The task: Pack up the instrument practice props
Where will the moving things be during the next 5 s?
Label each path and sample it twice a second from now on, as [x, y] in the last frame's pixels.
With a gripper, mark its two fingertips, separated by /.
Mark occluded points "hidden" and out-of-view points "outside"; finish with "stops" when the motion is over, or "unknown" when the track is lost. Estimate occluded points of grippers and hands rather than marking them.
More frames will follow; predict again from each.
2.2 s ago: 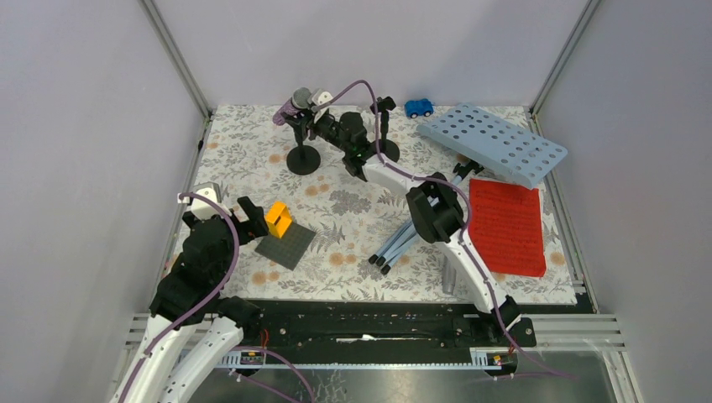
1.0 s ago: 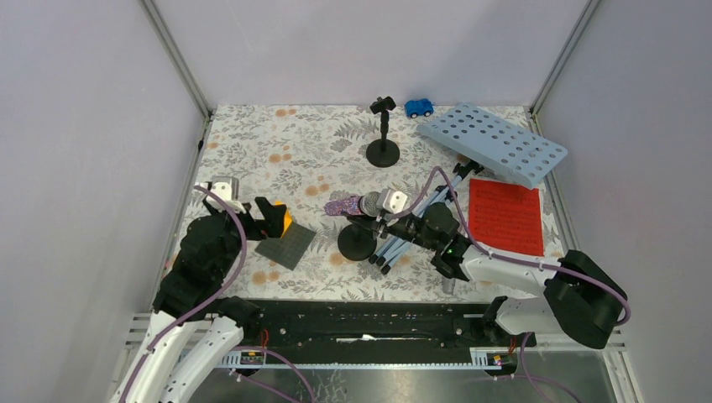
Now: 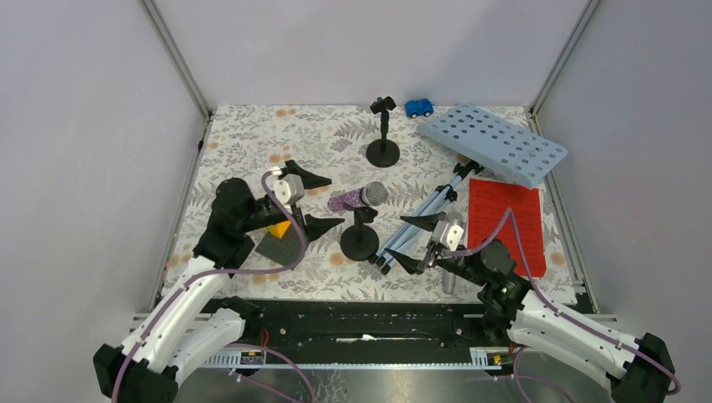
purple glitter microphone: [357, 197] [358, 194] [358, 192] [358, 191] [357, 191] [356, 191] [340, 188] [312, 181] [283, 180] [286, 211] [291, 227]
robot's left gripper: [332, 181]/[344, 217] [362, 183]/[372, 222] [365, 176]/[374, 202] [368, 181]/[372, 197] [365, 182]/[370, 198] [365, 182]/[370, 198] [363, 180]/[369, 196] [349, 169]/[357, 184] [279, 161]/[295, 171] [282, 200]/[296, 208] [288, 210]/[301, 217]
robot's right gripper: [385, 247]/[399, 217] [389, 250]/[404, 222] [390, 250]/[403, 225] [375, 244]/[391, 216] [357, 219]/[376, 191] [355, 214]/[370, 192] [360, 213]/[369, 201] [361, 213]/[368, 203] [360, 217]/[370, 201] [348, 209]/[364, 182] [348, 205]/[354, 194]

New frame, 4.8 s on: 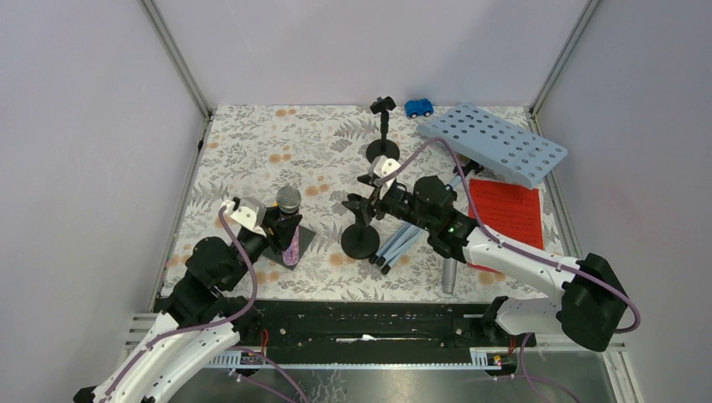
purple glitter microphone: [289, 225] [293, 230] [293, 232] [292, 231] [296, 227] [321, 216] [364, 250] [381, 242] [450, 237] [458, 233] [465, 236]
black round-base microphone stand: [359, 229] [353, 218] [345, 177] [344, 152] stops
robot's left gripper: [287, 206]/[300, 213] [290, 211]/[303, 218] [291, 213]/[304, 220] [289, 213]/[302, 220] [285, 210]/[298, 215] [318, 196]/[329, 199] [364, 229]/[373, 233] [355, 222]/[378, 231] [329, 214]/[357, 222] [327, 220]/[355, 227] [327, 224]/[354, 231]
robot's right gripper: [343, 202]/[358, 178] [347, 198]/[350, 194] [321, 145]/[324, 141] [327, 124]/[343, 111] [344, 155]/[367, 131] [357, 254]/[370, 227] [353, 263]/[368, 243] [369, 248]/[379, 242] [441, 235]/[455, 238] [451, 232]/[466, 234] [465, 239]/[479, 242]

